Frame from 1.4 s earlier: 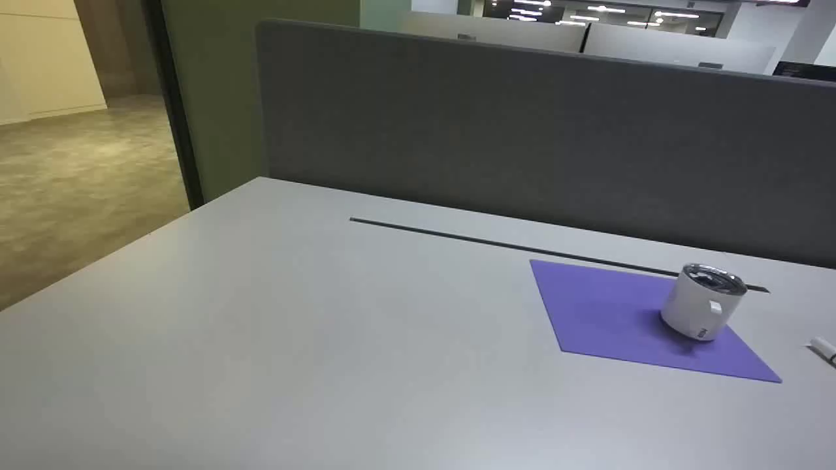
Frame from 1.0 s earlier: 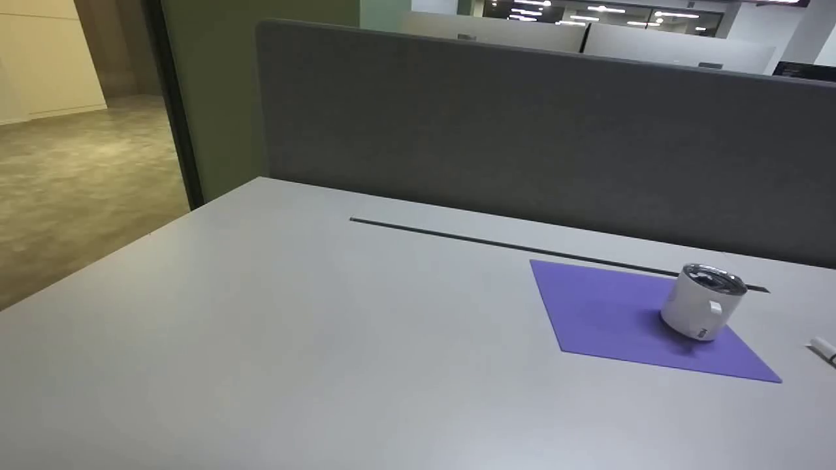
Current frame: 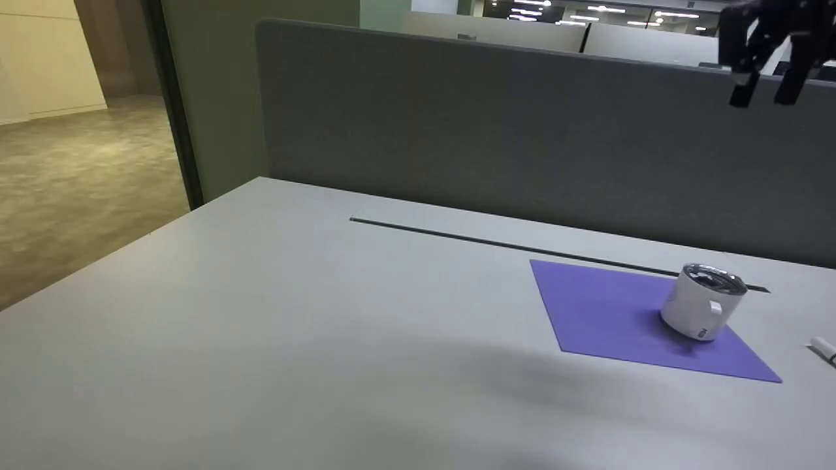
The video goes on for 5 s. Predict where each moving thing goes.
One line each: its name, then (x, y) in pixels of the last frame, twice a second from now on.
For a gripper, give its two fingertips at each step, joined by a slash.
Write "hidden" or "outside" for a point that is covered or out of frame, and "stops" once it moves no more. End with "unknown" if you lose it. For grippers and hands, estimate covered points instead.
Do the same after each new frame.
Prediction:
black robot gripper: (739, 106)/(785, 103) (749, 175)/(764, 176) (748, 188)/(758, 189) (735, 191)/(744, 193) (727, 215)/(735, 218) (725, 249)/(733, 252) (714, 269)/(722, 272) (707, 280)/(715, 283) (707, 283)/(715, 284) (710, 282)/(718, 285) (722, 264)/(734, 266)

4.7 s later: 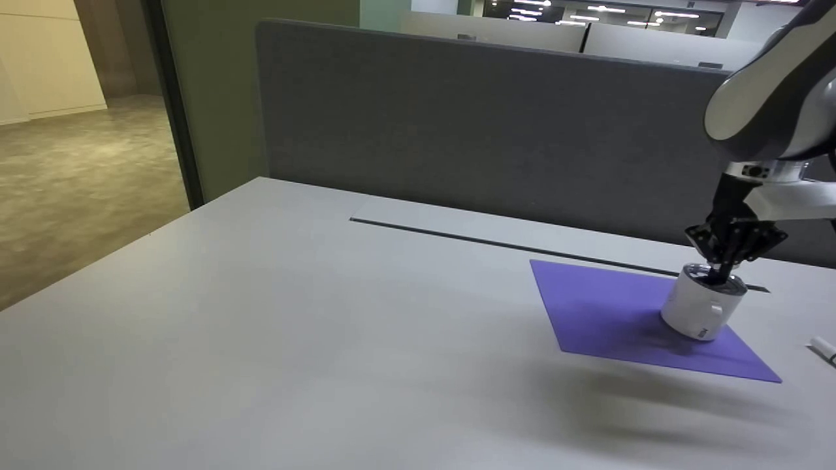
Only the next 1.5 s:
black robot gripper: (712, 282)/(720, 285) (730, 249)/(747, 250) (748, 215)/(775, 215) (760, 193)/(793, 192)

